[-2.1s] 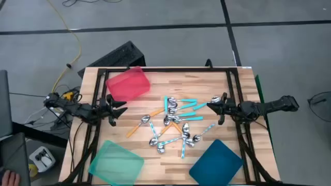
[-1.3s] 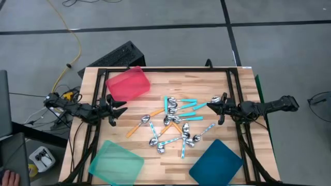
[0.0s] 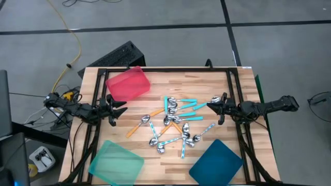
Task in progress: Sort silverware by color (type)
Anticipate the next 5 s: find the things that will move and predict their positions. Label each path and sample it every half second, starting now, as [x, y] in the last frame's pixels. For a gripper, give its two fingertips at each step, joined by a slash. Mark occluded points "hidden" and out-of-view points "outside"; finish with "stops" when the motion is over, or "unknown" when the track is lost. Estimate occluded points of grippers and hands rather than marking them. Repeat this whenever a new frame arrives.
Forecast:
robot's left gripper: [127, 103]/[128, 108] [127, 103]/[128, 108] [127, 103]/[128, 108] [127, 103]/[128, 108] [127, 103]/[128, 108] [127, 103]/[128, 108] [127, 103]/[127, 108] [126, 101]/[126, 106] [125, 101]/[124, 105] [120, 95]/[120, 100] [117, 94]/[116, 100]
robot's right gripper: [206, 105]/[206, 104] [206, 105]/[206, 104] [206, 105]/[206, 104] [206, 105]/[206, 104] [206, 105]/[206, 104] [206, 104]/[207, 103] [207, 103]/[207, 103] [208, 102]/[208, 101] [209, 100]/[210, 99] [213, 95]/[214, 90] [215, 85]/[218, 79]

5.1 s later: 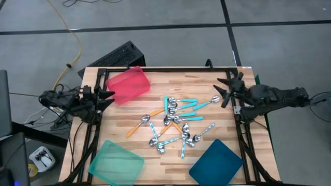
teal-handled spoon: [207, 103] [207, 103] [207, 103] [207, 103] [207, 103] [207, 103] [207, 104] [202, 102] [187, 99] [166, 113] [148, 132]
robot's left gripper: [115, 93]/[115, 99] [119, 97]/[119, 104] [121, 102]/[120, 110] [125, 105]/[125, 113] [128, 106]/[128, 114] [129, 106]/[130, 114] [129, 106]/[130, 114] [129, 105]/[130, 113] [130, 103]/[131, 111] [130, 103]/[131, 111] [128, 101]/[129, 109]
robot's right gripper: [212, 85]/[216, 79] [205, 92]/[208, 86] [201, 99]/[202, 93] [201, 106]/[201, 100] [202, 107]/[202, 102] [203, 108]/[203, 103] [204, 107]/[204, 105] [200, 103]/[200, 101] [183, 94]/[183, 92] [163, 108]/[164, 106] [142, 130]/[142, 127]

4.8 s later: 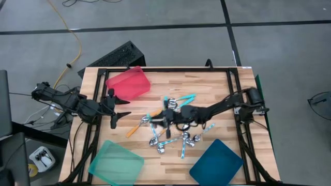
teal-handled spoon: [154, 126] [141, 140] [127, 152] [118, 155] [119, 149] [120, 151] [121, 154] [121, 157] stops
robot's left gripper: [130, 102]/[131, 111] [124, 97]/[126, 105] [120, 92]/[121, 100] [119, 91]/[121, 99] [119, 91]/[121, 99] [119, 90]/[121, 98] [119, 90]/[121, 98] [119, 91]/[121, 99] [119, 92]/[121, 99] [119, 93]/[121, 101] [120, 95]/[121, 103]
robot's right gripper: [150, 122]/[150, 119] [133, 138]/[132, 135] [121, 156]/[120, 153] [114, 154]/[113, 152] [115, 151]/[115, 149] [117, 152]/[116, 149] [117, 152]/[117, 148] [117, 151]/[117, 146] [121, 144]/[120, 140] [138, 131]/[136, 127] [168, 126]/[167, 121]

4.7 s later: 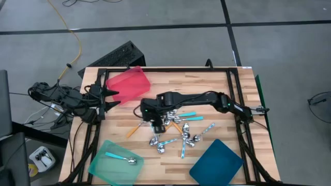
robot's right gripper: [151, 126]/[150, 121] [175, 132]/[174, 126] [179, 130]/[178, 124] [186, 118]/[186, 111] [205, 103]/[207, 96] [196, 110]/[197, 104] [190, 108]/[191, 103] [188, 109]/[189, 104] [183, 110]/[184, 105] [175, 125]/[175, 118] [174, 140]/[173, 132]

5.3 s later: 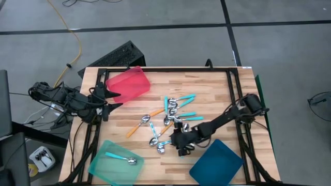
blue patterned spoon: [174, 139] [174, 140] [173, 141] [173, 141] [172, 137] [176, 141] [181, 146] [188, 152] [201, 160] [212, 168] [215, 168]
robot's right gripper: [170, 144]/[169, 136] [171, 145]/[171, 139] [172, 142]/[172, 140] [170, 142]/[170, 140] [166, 138]/[166, 137] [164, 143]/[164, 141] [173, 146]/[173, 144] [192, 151]/[192, 149] [205, 164]/[205, 161] [212, 168]/[212, 166] [213, 168]/[213, 166]

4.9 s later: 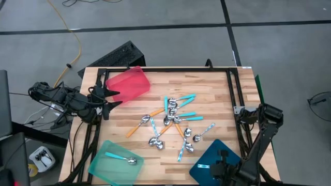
blue patterned spoon: [214, 168] [216, 168] [216, 166] [217, 163] [219, 160] stops
robot's right gripper: [213, 168]/[213, 166] [214, 168]/[214, 166] [214, 166]/[214, 164] [214, 163]/[214, 161] [217, 161]/[218, 159] [217, 159]/[219, 154] [216, 163]/[218, 156] [198, 147]/[200, 139] [178, 126]/[181, 119] [175, 131]/[178, 125] [178, 133]/[181, 127]

